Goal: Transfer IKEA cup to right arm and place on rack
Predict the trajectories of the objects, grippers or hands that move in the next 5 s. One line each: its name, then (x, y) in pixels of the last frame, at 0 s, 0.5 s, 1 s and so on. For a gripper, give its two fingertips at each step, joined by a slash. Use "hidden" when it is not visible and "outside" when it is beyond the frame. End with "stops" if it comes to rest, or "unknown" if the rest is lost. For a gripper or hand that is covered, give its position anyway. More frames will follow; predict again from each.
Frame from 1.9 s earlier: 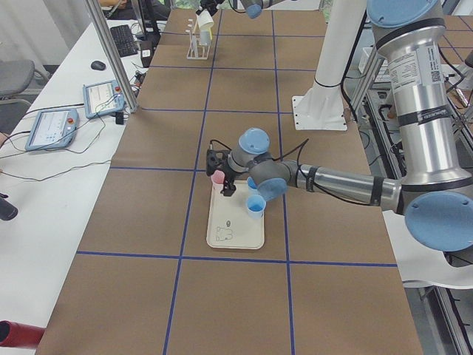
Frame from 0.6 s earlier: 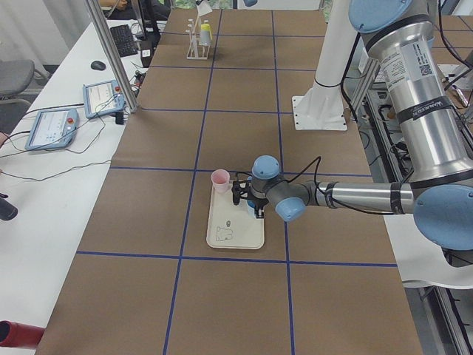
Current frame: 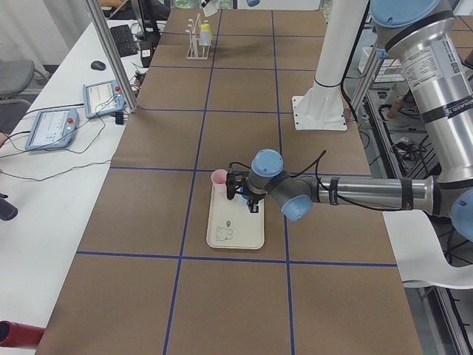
white cup: (210, 8) (208, 9) (207, 10) (206, 10) (206, 15) (207, 20) (208, 24) stops
blue cup: (249, 198) (239, 185) (229, 171) (219, 158) (216, 153) (214, 149) (211, 140) (206, 108) (202, 76) (198, 47) (201, 45)
robot's left gripper: (250, 203)/(250, 203) (237, 191)/(237, 190) (226, 169)/(226, 168) (223, 163)/(223, 162) (223, 162)/(223, 162) (221, 159)/(221, 158) (214, 147)/(214, 146) (210, 115)/(209, 115) (207, 78)/(207, 78) (203, 58)/(203, 57) (202, 54)/(202, 53)
robot's right gripper: (201, 5)/(204, 3) (205, 6)/(207, 2) (202, 7)/(204, 3) (197, 8)/(200, 4) (199, 13)/(202, 8) (199, 14)/(202, 10) (198, 14)/(202, 8) (197, 11)/(200, 7) (202, 13)/(206, 16) (204, 17)/(212, 28) (211, 22)/(221, 36)

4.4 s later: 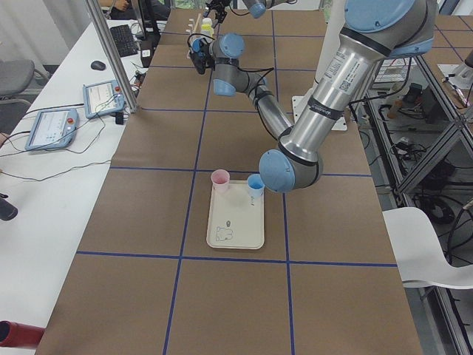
blue cup: (198, 47) (200, 45) (203, 43) (209, 40) (218, 36) (221, 35) (219, 34) (203, 28) (190, 24) (186, 24) (181, 24)
robot's left gripper: (204, 59)/(203, 58) (202, 54)/(201, 54) (205, 50)/(205, 50) (216, 45)/(215, 45) (224, 42)/(223, 42) (226, 42)/(226, 41) (227, 48)/(222, 40) (217, 88)/(209, 69) (202, 130)/(199, 110) (199, 141)/(199, 122) (201, 145)/(200, 126)
robot's right gripper: (204, 17)/(211, 26) (210, 21)/(220, 36) (215, 24)/(226, 40) (212, 24)/(223, 42) (211, 25)/(222, 42) (211, 29)/(220, 41) (209, 26)/(217, 39) (197, 26)/(203, 35) (182, 18)/(186, 18) (174, 15)/(179, 12) (173, 22)/(178, 17)

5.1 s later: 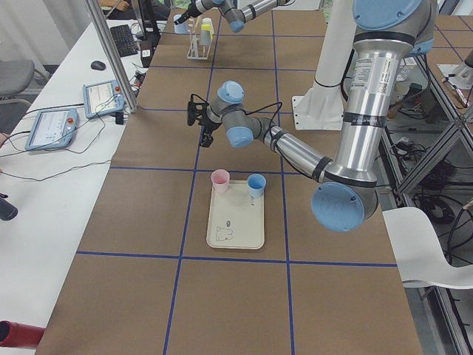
blue cup: (180, 24) (183, 28) (186, 32) (188, 36) stops
pink cup: (220, 180) (220, 180) (220, 180) (220, 181) (220, 181) (220, 181) (217, 170) (215, 158) (214, 120) (213, 81) (214, 52)
robot's left gripper: (201, 145)/(201, 126) (201, 144)/(201, 125) (202, 144)/(201, 125) (211, 172)/(211, 153) (224, 193)/(224, 176) (220, 193)/(221, 178) (223, 188)/(223, 185) (214, 160)/(214, 159) (205, 104)/(205, 104) (209, 74)/(209, 73) (218, 58)/(218, 57)
robot's right gripper: (174, 22)/(178, 18) (179, 22)/(183, 17) (182, 22)/(186, 17) (185, 20)/(190, 14) (189, 18)/(194, 12) (196, 16)/(199, 11) (197, 16)/(200, 12) (200, 17)/(204, 16) (206, 23)/(213, 29) (212, 27)/(222, 39) (218, 33)/(229, 47)

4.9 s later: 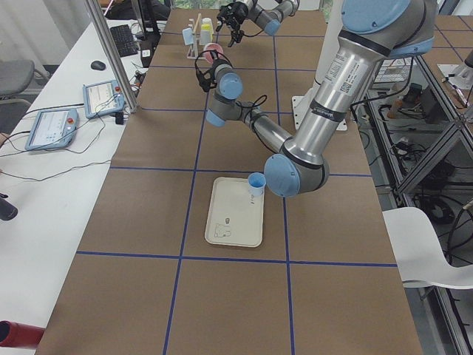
pink cup: (213, 53) (218, 50) (223, 47) (227, 44) (226, 40) (217, 37) (206, 34) (199, 28) (195, 20) (192, 13) (189, 6)
robot's left gripper: (215, 61)/(215, 61) (225, 54)/(224, 53) (229, 52)/(229, 52) (231, 51)/(231, 50) (228, 64)/(222, 50) (216, 126)/(214, 105) (222, 178)/(219, 157) (242, 191)/(238, 171) (259, 199)/(255, 182) (260, 196)/(257, 184) (259, 180)/(259, 180)
robot's right gripper: (216, 31)/(228, 45) (218, 34)/(230, 49) (216, 35)/(228, 51) (218, 39)/(228, 52) (216, 35)/(224, 47) (208, 39)/(214, 48) (198, 29)/(202, 34) (193, 22)/(197, 24) (188, 15)/(192, 14) (184, 5)/(188, 2) (181, 1)/outside

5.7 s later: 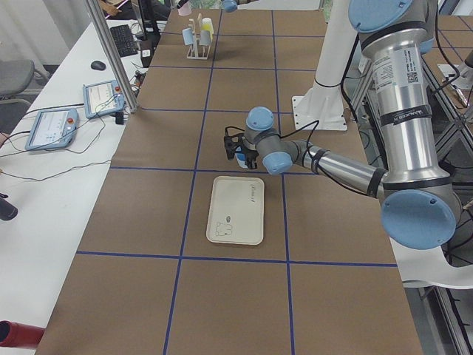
pink cup: (184, 7) (186, 12) (189, 16) (191, 20) (191, 22) (191, 24) stops
blue cup: (243, 158) (242, 154) (241, 150) (240, 147) (240, 144) (236, 126) (232, 108) (224, 75) (215, 41) (211, 35) (206, 29)
robot's left gripper: (246, 163)/(246, 162) (244, 158)/(244, 157) (244, 154)/(244, 154) (244, 153)/(244, 152) (244, 151)/(244, 151) (245, 147)/(245, 146) (238, 122)/(238, 121) (225, 78)/(225, 77) (213, 44)/(213, 44) (210, 40)/(210, 39) (211, 35)/(210, 35)
robot's right gripper: (176, 7)/(181, 1) (179, 13)/(183, 7) (183, 17)/(187, 11) (183, 19)/(187, 13) (183, 20)/(187, 14) (183, 21)/(187, 15) (180, 19)/(186, 13) (184, 23)/(190, 22) (198, 28)/(206, 35) (203, 18)/(213, 33) (202, 13)/(213, 30)

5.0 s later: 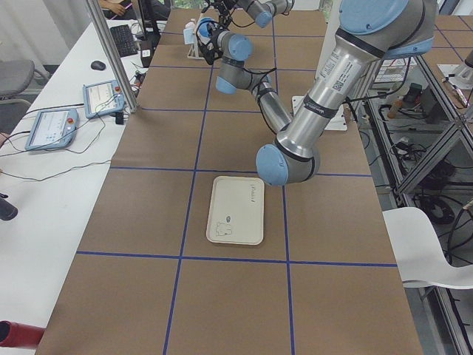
blue cup: (206, 29) (209, 26) (212, 24) (214, 22) (215, 22) (211, 22) (207, 21) (202, 18) (192, 10) (187, 6) (190, 10)
robot's left gripper: (211, 35)/(210, 35) (213, 31)/(213, 31) (216, 30)/(216, 29) (219, 31)/(219, 31) (220, 30)/(220, 30) (221, 33)/(218, 28) (221, 59)/(213, 40) (206, 106)/(203, 85) (186, 145)/(187, 125) (174, 169)/(179, 151) (173, 173)/(179, 157)
robot's right gripper: (202, 13)/(213, 30) (201, 11)/(213, 29) (200, 11)/(212, 29) (201, 11)/(213, 30) (203, 13)/(214, 30) (205, 15)/(213, 28) (199, 15)/(205, 25) (193, 9)/(196, 12) (183, 1)/outside stops

